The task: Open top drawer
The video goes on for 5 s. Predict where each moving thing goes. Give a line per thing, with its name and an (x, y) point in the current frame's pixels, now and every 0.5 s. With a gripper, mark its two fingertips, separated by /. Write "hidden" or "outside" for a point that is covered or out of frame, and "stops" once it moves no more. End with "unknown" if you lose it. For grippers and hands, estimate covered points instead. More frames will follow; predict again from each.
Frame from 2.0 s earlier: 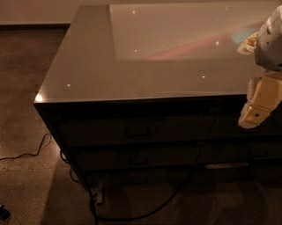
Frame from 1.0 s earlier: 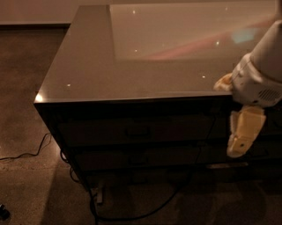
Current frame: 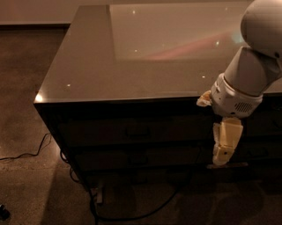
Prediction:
robot gripper: (199, 103)/(218, 163) (188, 103)/(203, 161) (182, 103)/(195, 158) (180, 120)/(193, 173) (179, 127)/(190, 179) (176, 126)/(185, 178) (172, 121)/(176, 173) (166, 119)/(168, 168) (163, 118)/(166, 166) (158, 118)/(163, 164) (157, 118)/(162, 162)

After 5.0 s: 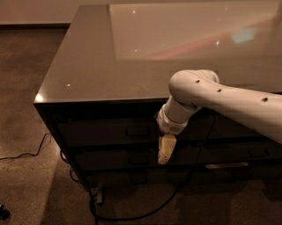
gray drawer with metal handle: (137, 131) (137, 131) (137, 131) (137, 131) (137, 134) (137, 140) (137, 146) stops
green chip bag: hidden hidden hidden hidden (139, 101) (139, 111) (139, 118) stops
robot gripper: (157, 118)/(162, 162) (157, 115)/(161, 158) (157, 117)/(160, 155) (157, 123)/(160, 151) (157, 135)/(158, 143) (158, 137)/(160, 146) (159, 142)/(162, 156) (159, 143)/(163, 154) (159, 144)/(162, 151) (157, 133)/(164, 161) (155, 120)/(167, 168)

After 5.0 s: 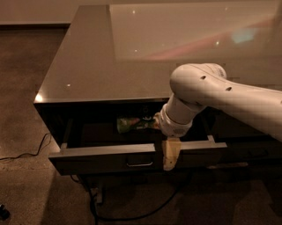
gray drawer with metal handle: (137, 145) (137, 145) (137, 145) (137, 145) (137, 145) (138, 150) (139, 160) (138, 159) (138, 156) (138, 151) (137, 148)
green chip bag: (140, 117) (140, 117) (140, 117) (140, 117) (140, 117) (140, 123) (141, 136) (141, 134) (141, 131) (140, 125) (140, 120)
robot gripper: (155, 120)/(167, 168) (150, 120)/(164, 169) (148, 126)/(163, 175) (148, 134)/(164, 181) (151, 143)/(163, 181) (158, 153)/(165, 177) (167, 168)/(174, 183) (167, 166)/(173, 180) (170, 165)/(174, 174) (167, 153)/(176, 180) (166, 139)/(181, 192)

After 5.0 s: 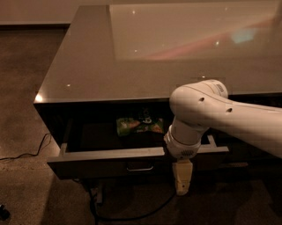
gray drawer with metal handle: (137, 148) (137, 148) (137, 148) (138, 150) (138, 155) (138, 160) (138, 160) (138, 160) (138, 160) (139, 162) (139, 163)
green chip bag: (140, 120) (140, 120) (140, 120) (140, 123) (141, 130) (141, 136) (141, 135) (141, 135) (141, 135) (141, 138) (141, 139)
robot gripper: (166, 139)/(181, 192) (162, 141)/(179, 194) (159, 145)/(175, 195) (160, 153)/(172, 189) (163, 167)/(168, 180) (165, 171)/(172, 185) (165, 170)/(171, 184) (165, 170)/(172, 185) (167, 164)/(180, 200) (167, 158)/(191, 207) (166, 157)/(195, 208)

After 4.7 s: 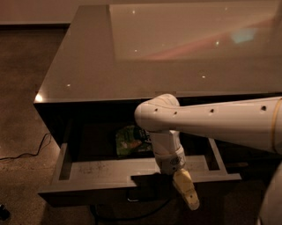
robot gripper: (166, 157)/(194, 207) (166, 157)/(196, 208) (169, 155)/(196, 210) (176, 151)/(201, 209) (185, 147)/(205, 203) (188, 144)/(206, 200) (189, 146)/(205, 196) (190, 154)/(201, 189) (188, 160)/(196, 180) (187, 163)/(193, 174) (185, 166)/(189, 169)

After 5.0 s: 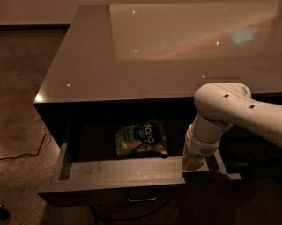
gray drawer with metal handle: (139, 163) (139, 167) (140, 171) (140, 174) stops
green chip bag: (141, 139) (142, 143) (142, 148) (143, 151) stops
robot gripper: (185, 166)/(189, 169) (182, 174)/(187, 177) (184, 181)/(189, 184) (189, 186)/(194, 189) (193, 187)/(198, 190) (195, 188)/(200, 191) (193, 188)/(198, 191) (192, 188)/(197, 191) (189, 188)/(194, 191) (180, 186)/(185, 189) (172, 188)/(177, 191)

